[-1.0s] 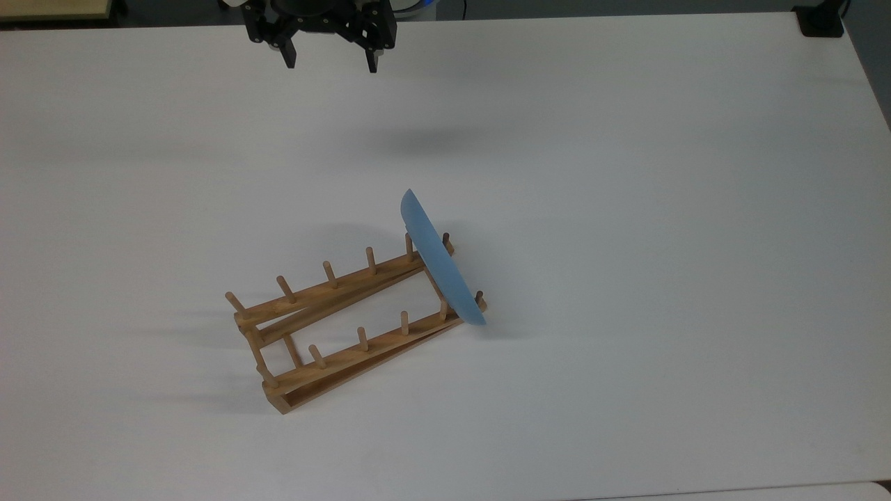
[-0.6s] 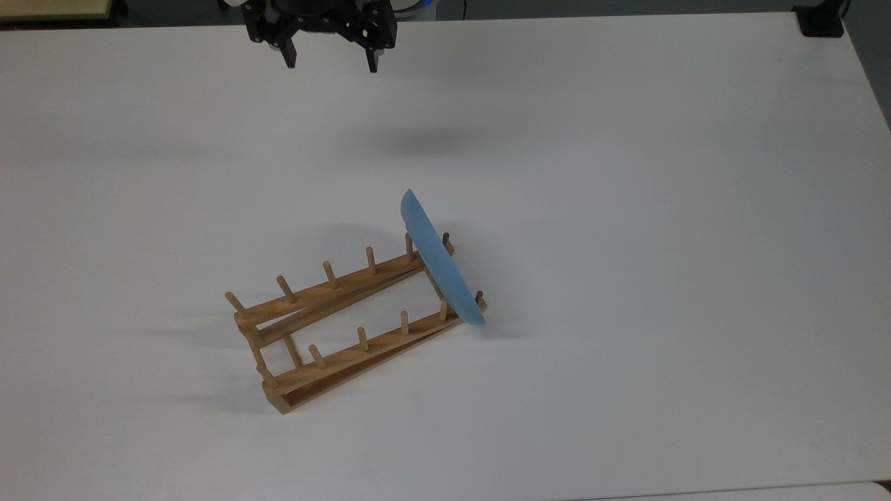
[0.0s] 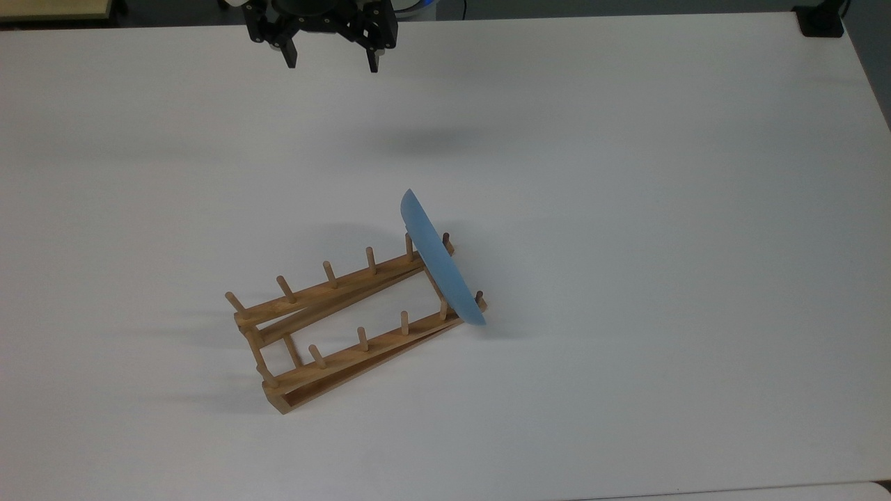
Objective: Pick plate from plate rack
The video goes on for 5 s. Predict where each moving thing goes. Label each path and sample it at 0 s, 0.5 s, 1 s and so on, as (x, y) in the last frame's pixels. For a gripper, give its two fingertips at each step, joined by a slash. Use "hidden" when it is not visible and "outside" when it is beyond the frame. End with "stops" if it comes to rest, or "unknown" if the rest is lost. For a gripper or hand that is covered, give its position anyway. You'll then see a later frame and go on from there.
blue plate: (441, 259) (441, 259) (441, 259) (441, 259) (439, 262) (433, 271) (433, 271) (433, 271) (443, 269) (442, 277) (451, 282)
wooden plate rack: (355, 320) (355, 320) (355, 320) (355, 320) (353, 322) (345, 328) (345, 328) (345, 328) (345, 329) (339, 333) (338, 334)
gripper: (296, 62)/(371, 66) (334, 79)/(410, 79) (373, 138)/(445, 142) (408, 210)/(458, 219) (413, 222)/(432, 226) (419, 226)/(419, 226) (407, 222)/(435, 228) (401, 221)/(446, 232) (414, 249)/(431, 252) (418, 251)/(426, 253) (422, 247)/(430, 249)

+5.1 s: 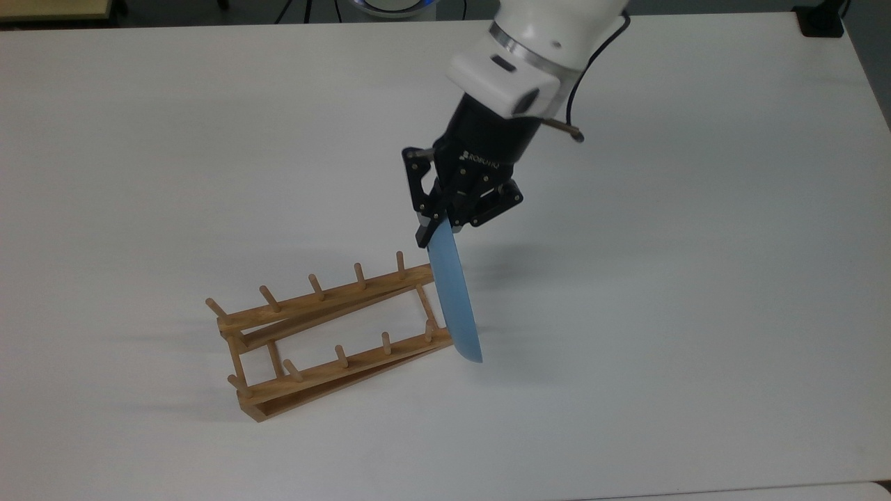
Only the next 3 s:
blue plate: (452, 283) (424, 251) (346, 162) (336, 151) (343, 173) stops
gripper: (421, 244)/(430, 246) (373, 210)/(383, 212) (275, 135)/(282, 134) (277, 144)/(284, 142) (296, 183)/(302, 181) (278, 193)/(308, 184) (251, 191)/(303, 177)

